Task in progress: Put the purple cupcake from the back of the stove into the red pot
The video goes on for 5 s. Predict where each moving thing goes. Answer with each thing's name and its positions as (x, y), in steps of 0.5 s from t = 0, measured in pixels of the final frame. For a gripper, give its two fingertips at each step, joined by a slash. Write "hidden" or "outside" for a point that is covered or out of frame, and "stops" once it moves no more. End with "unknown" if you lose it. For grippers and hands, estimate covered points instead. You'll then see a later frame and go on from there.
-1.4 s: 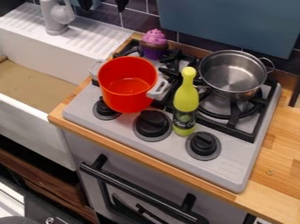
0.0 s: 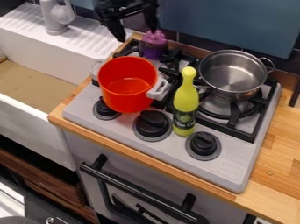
purple cupcake: (154, 44) (155, 45) (157, 46) (156, 46) (155, 45) (153, 44) (146, 38) (139, 33) (135, 36) (134, 51) (134, 66)
black robot gripper: (122, 41)/(154, 32) (127, 47)/(158, 38) (135, 49)/(165, 39) (137, 51)/(166, 43) (139, 54)/(167, 47) (139, 56)/(166, 48) (130, 51)/(160, 42) (121, 46)/(153, 36) (114, 45)/(147, 35) (109, 51)/(144, 42) (104, 57)/(140, 50)

